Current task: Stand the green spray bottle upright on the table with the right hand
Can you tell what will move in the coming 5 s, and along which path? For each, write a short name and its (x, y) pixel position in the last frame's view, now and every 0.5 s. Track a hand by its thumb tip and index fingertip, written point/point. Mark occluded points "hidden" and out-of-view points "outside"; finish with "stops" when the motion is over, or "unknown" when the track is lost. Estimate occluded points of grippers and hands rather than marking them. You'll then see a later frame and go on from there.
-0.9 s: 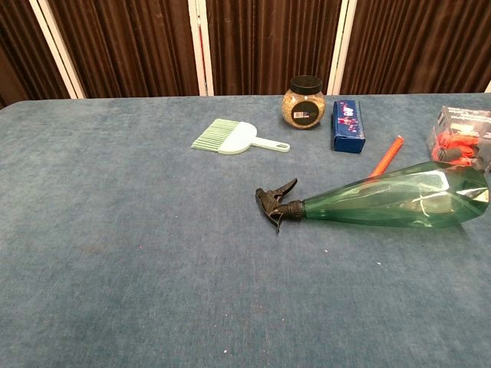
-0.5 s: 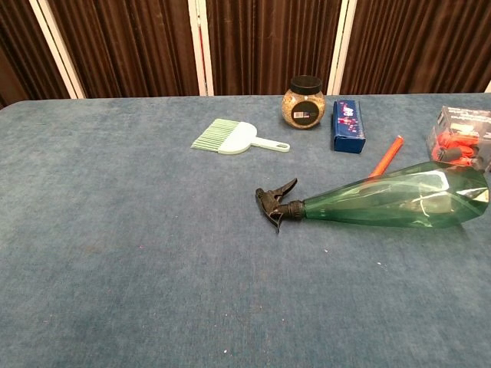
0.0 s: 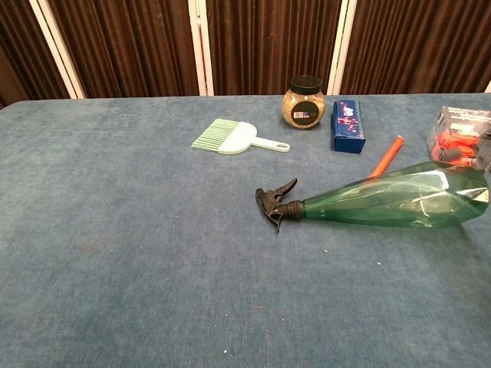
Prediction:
green spray bottle: (387, 201) (387, 201) (387, 201) (387, 201) (392, 198) (382, 177) (323, 107) (364, 99) (393, 104) (404, 127) (411, 133)
white five-fingered robot hand: outside (417, 259)/(381, 179) (373, 246)/(338, 178) (351, 235)/(326, 183) (347, 225)/(327, 186) (338, 193)/(318, 151) (308, 133)/(311, 52) (357, 100)/(375, 38) (391, 88)/(420, 38) (403, 109)/(431, 61) (410, 119)/(441, 70)

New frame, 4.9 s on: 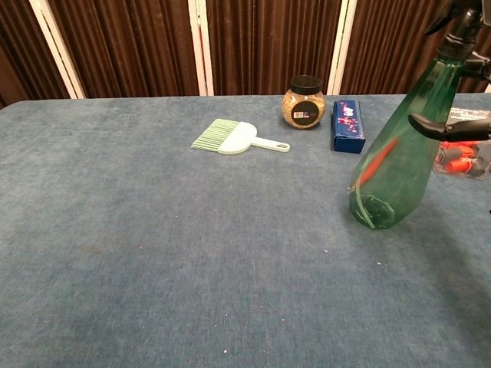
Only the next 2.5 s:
white five-fingered robot hand: (409, 118)/(440, 70) (416, 122)/(447, 70) (424, 121)/(456, 52) outside outside outside

